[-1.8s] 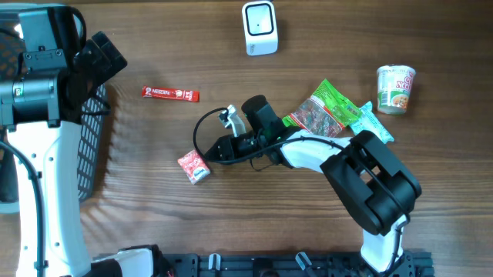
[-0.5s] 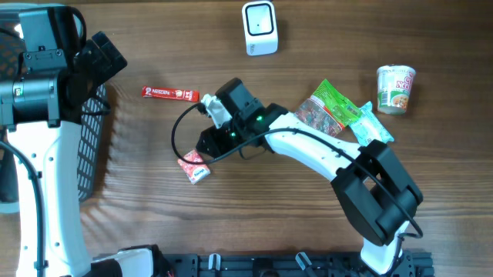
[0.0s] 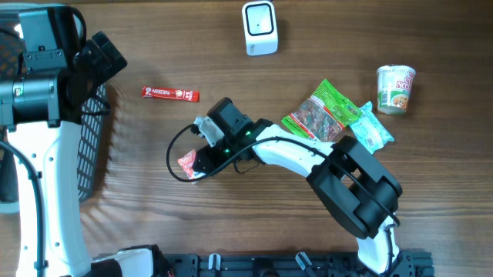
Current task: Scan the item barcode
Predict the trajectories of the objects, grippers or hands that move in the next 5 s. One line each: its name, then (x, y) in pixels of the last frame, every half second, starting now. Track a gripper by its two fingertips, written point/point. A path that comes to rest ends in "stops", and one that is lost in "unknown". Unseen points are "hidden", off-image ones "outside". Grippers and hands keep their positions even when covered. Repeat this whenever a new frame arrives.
small red and white packet: (194, 166) (217, 136) (256, 117) (276, 113) hidden hidden hidden (263, 16) (294, 28) (325, 129) hidden
right gripper: (198, 171)/(195, 165) (223, 139)/(221, 135) (264, 121)/(263, 118) (284, 117)/(283, 114) (292, 101)/(291, 97) (304, 72)/(305, 68) (290, 23)/(291, 19) (263, 21)/(267, 19) (296, 42)/(299, 39) (318, 128)/(331, 125) (203, 102)/(197, 92)

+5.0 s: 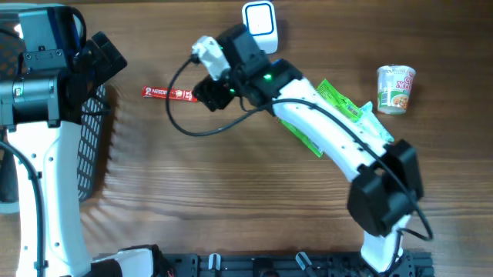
red Nescafe stick sachet: (170, 94) (170, 94) (198, 113) (234, 158) (235, 192) (235, 193) (235, 193) (231, 189) (214, 174) (208, 173) (209, 172)
right gripper: (203, 102)/(197, 92) (173, 103)/(175, 90) (202, 118)/(205, 114) (228, 158)/(231, 154) (218, 192)/(221, 188) (212, 197)/(206, 187) (236, 202)/(235, 189) (234, 193)/(234, 187) (218, 176)/(218, 168) (216, 183)/(213, 169) (213, 189)/(215, 182)

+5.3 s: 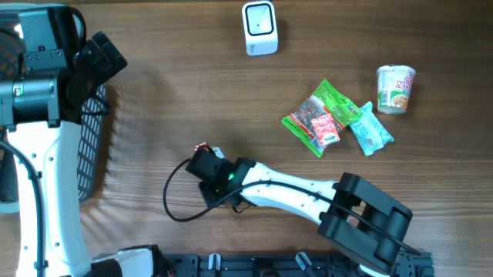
red Nescafe stick sachet: (210, 172) (211, 170) (218, 154) (222, 145) (225, 144) (232, 134) (241, 113) (231, 128) (222, 144) stops
right gripper: (210, 192)/(216, 189) (211, 190)/(216, 187) (217, 173)/(222, 170) (220, 163)/(225, 160) (224, 162)/(228, 159) (235, 153)/(237, 150) (250, 132)/(250, 129) (238, 143)/(236, 140) (221, 163)/(226, 159) stops

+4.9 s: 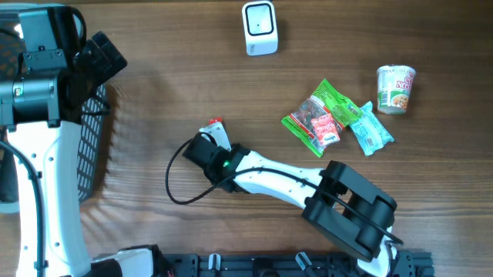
red Nescafe stick sachet: (222, 144) hidden (226, 165) (226, 165) (226, 165) (233, 139) (280, 114) (288, 91) (275, 28) (258, 16) hidden
right gripper: (218, 165)/(227, 161) (221, 163)/(225, 160) (242, 122)/(241, 119) (235, 178)/(240, 165) (240, 172)/(242, 168) (249, 164)/(248, 160) (289, 151)/(288, 147) (291, 127)/(290, 123) (275, 52)/(275, 48) (259, 38)/(259, 34) (303, 83)/(305, 79)

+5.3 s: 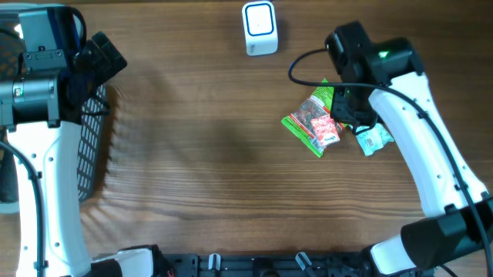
left gripper: (100, 38)/(120, 63) (100, 38)/(120, 63) (100, 38)/(120, 63) (100, 38)/(120, 63) (100, 38)/(120, 63) (100, 38)/(120, 63) (100, 38)/(120, 63) (100, 38)/(120, 63) (100, 38)/(120, 63) (100, 38)/(120, 63) (71, 106)/(92, 92)
right gripper: (339, 115)/(342, 112) (355, 134)/(360, 135) (346, 98)/(373, 110) (344, 75)/(370, 83) (344, 74)/(370, 83) (359, 84)/(382, 77) (395, 119)/(416, 82) (379, 130)/(418, 124) (353, 140)/(399, 138) stops

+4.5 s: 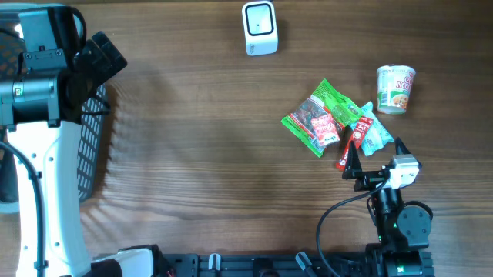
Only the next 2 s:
left gripper: (100, 38)/(120, 63) (71, 106)/(92, 92) (101, 151)/(128, 138) (111, 143)/(153, 137) (121, 146)/(167, 144)

